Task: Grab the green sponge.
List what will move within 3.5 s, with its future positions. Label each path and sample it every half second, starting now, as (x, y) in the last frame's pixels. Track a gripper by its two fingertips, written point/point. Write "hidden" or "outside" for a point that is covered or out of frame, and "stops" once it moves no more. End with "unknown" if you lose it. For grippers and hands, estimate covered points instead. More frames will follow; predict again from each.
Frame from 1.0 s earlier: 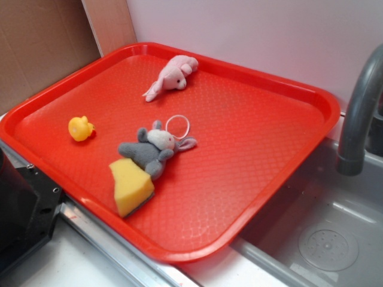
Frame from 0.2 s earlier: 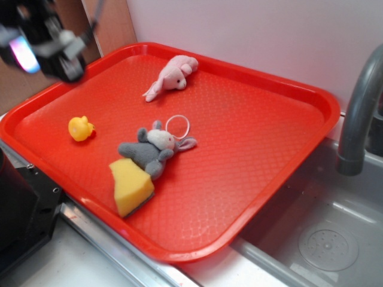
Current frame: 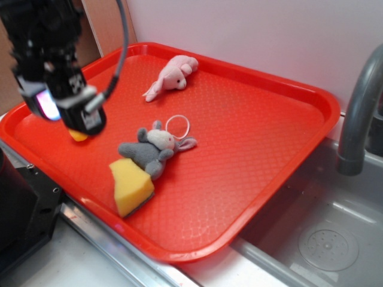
yellow and green sponge: (131, 186) (131, 186) (131, 186) (125, 189) (108, 148) (76, 54) (56, 1) hidden
robot's right gripper: (62, 114)/(95, 121) (74, 128)/(104, 134) (117, 176)/(154, 196) (130, 194)/(157, 209) (121, 164)/(140, 174) (82, 42)/(98, 45) outside outside

